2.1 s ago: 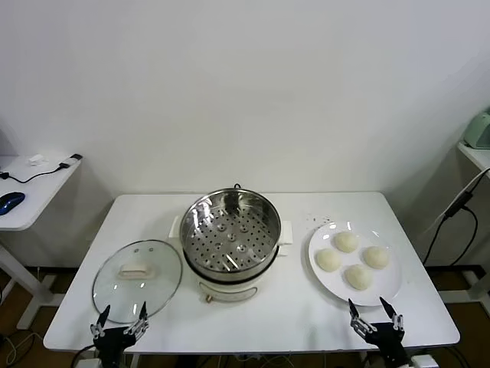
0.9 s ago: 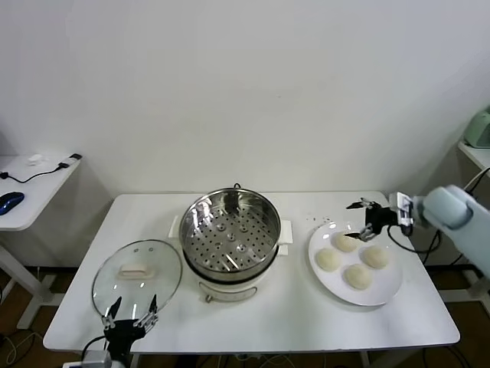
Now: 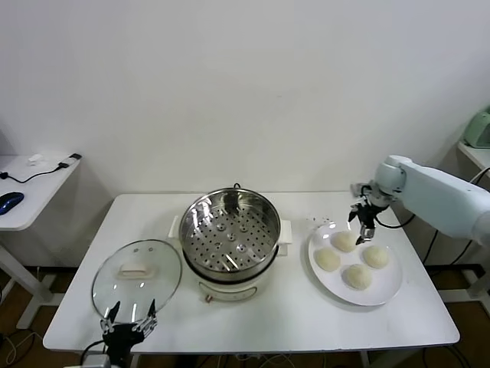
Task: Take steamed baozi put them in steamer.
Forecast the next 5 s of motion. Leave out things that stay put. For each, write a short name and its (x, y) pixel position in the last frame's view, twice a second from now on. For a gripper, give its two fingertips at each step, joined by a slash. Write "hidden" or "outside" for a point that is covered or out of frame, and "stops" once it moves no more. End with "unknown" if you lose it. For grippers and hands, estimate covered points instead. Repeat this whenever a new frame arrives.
white baozi: (345, 241) (345, 241) (345, 241) (348, 235) (296, 191) (251, 202) (239, 210) (236, 213) stops
robot's left gripper: (118, 303)/(152, 300) (120, 307)/(154, 305) (121, 308)/(155, 306) (123, 308)/(157, 306) (126, 302)/(160, 300) (129, 301)/(163, 300) (129, 304)/(163, 303) (130, 304)/(164, 303) (134, 304)/(168, 304) (133, 302)/(167, 301) (127, 300)/(162, 298)
robot's right gripper: (352, 223)/(358, 246) (349, 228)/(353, 250) (346, 233)/(349, 252) (348, 225)/(352, 243) (294, 174)/(306, 193) (236, 200)/(258, 212) (229, 208)/(251, 215) (226, 209)/(250, 219) (232, 200)/(258, 212) (302, 181)/(322, 202) (337, 225)/(345, 252)

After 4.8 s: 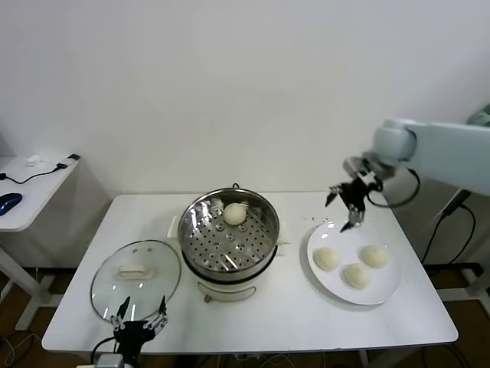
white baozi: (328, 259) (328, 259) (328, 259) (328, 256) (317, 222) (283, 209) (238, 222) (203, 232) stops
robot's left gripper: (129, 298)/(163, 297) (128, 301)/(162, 299) (129, 302)/(163, 300) (130, 303)/(164, 301) (132, 300)/(166, 298) (137, 293)/(171, 292) (135, 292)/(169, 290) stops
robot's right gripper: (330, 210)/(342, 236) (339, 238)/(345, 264) (333, 247)/(335, 271) (331, 252)/(332, 267) (329, 220)/(332, 234) (259, 189)/(261, 205) (214, 211)/(215, 227) (208, 224)/(209, 242) (209, 215)/(212, 243) (281, 186)/(289, 213) (355, 232)/(366, 260)

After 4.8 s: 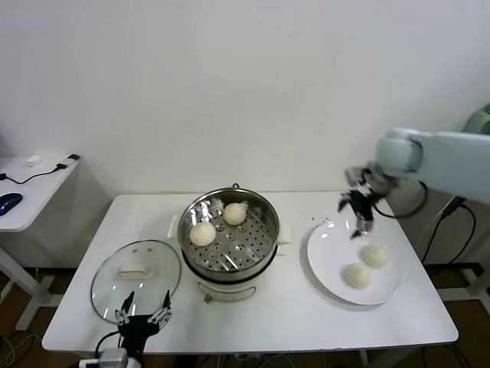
white baozi: (358, 277) (358, 277) (358, 277) (357, 275) (341, 240) (290, 208) (242, 239) (229, 256) stops
robot's left gripper: (132, 293)/(167, 291) (131, 298)/(166, 296) (131, 298)/(165, 296) (133, 299)/(167, 297) (133, 299)/(168, 298) (133, 298)/(168, 297) (133, 301)/(167, 299) (132, 303)/(166, 301) (133, 303)/(167, 301) (133, 300)/(167, 297) (132, 298)/(166, 296)
robot's right gripper: (343, 215)/(354, 242) (363, 254)/(373, 282) (361, 261)/(367, 289) (360, 266)/(364, 286) (352, 241)/(358, 259) (281, 190)/(297, 206) (229, 238)/(251, 244) (219, 257)/(242, 259) (214, 245)/(246, 250) (276, 182)/(300, 201) (365, 210)/(379, 235)

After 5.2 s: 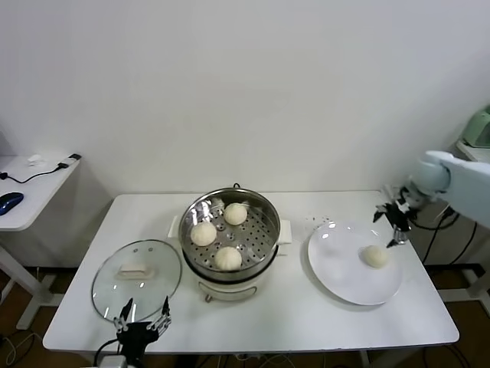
white baozi: (376, 257) (376, 257) (372, 247) (369, 237) (301, 192) (263, 215) (254, 230) (254, 236) stops
robot's left gripper: (131, 300)/(166, 297) (131, 302)/(166, 300) (133, 304)/(167, 301) (133, 302)/(168, 300) (134, 295)/(168, 294) (132, 294)/(167, 292) (132, 295)/(167, 293) (132, 296)/(166, 294) (129, 294)/(163, 292) (127, 283)/(162, 281) (122, 275)/(157, 273)
robot's right gripper: (376, 223)/(388, 248) (381, 242)/(389, 267) (375, 248)/(380, 267) (369, 232)/(374, 250) (304, 186)/(307, 205) (260, 207)/(263, 227) (257, 222)/(260, 242) (255, 222)/(261, 248) (244, 188)/(245, 215) (285, 126)/(271, 149) (341, 150)/(316, 163)

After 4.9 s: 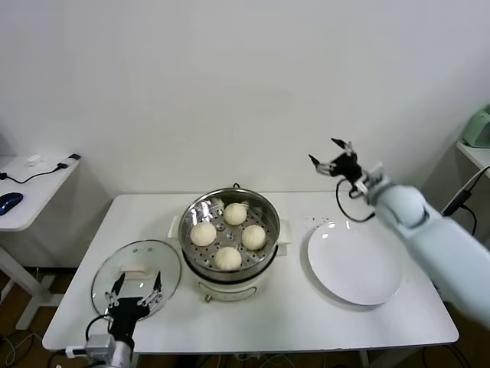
glass lid with cream handle: (137, 281) (137, 281) (137, 281) (137, 281) (137, 281) (137, 281) (133, 282) (115, 270) (130, 250) (170, 231) (208, 221)
robot's left gripper: (124, 276)/(158, 274) (112, 269)/(148, 270) (100, 262)/(130, 272) (117, 269)/(132, 283) (123, 261)/(132, 276) (125, 257)/(130, 269) (125, 264)/(126, 266) (110, 257)/(111, 259) (86, 217)/(88, 219) (138, 199)/(139, 201) (190, 195)/(192, 197)
robot's right gripper: (334, 140)/(311, 156) (357, 207)/(330, 213) (364, 255)/(336, 257) (365, 262)/(337, 264) (366, 263)/(337, 266) (363, 266)/(334, 269) (358, 268)/(329, 271) (364, 267)/(335, 270) (377, 266)/(347, 269) (373, 266)/(343, 269) (373, 269)/(343, 271)

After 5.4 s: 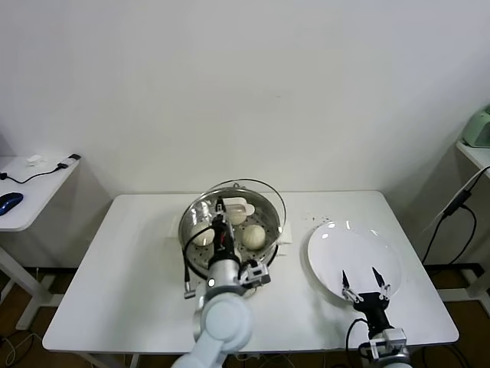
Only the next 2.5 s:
glass lid with cream handle: (236, 223) (231, 229) stops
robot's left gripper: (216, 198)/(217, 200) (219, 205)/(220, 207) (219, 207)/(219, 209) (223, 201)/(226, 214) (211, 194)/(224, 215) (138, 190)/(174, 202)
robot's right gripper: (375, 271)/(345, 272) (379, 267)/(348, 268) (382, 267)/(351, 268) (380, 267)/(349, 268) (374, 264)/(343, 267) (372, 260)/(341, 262)

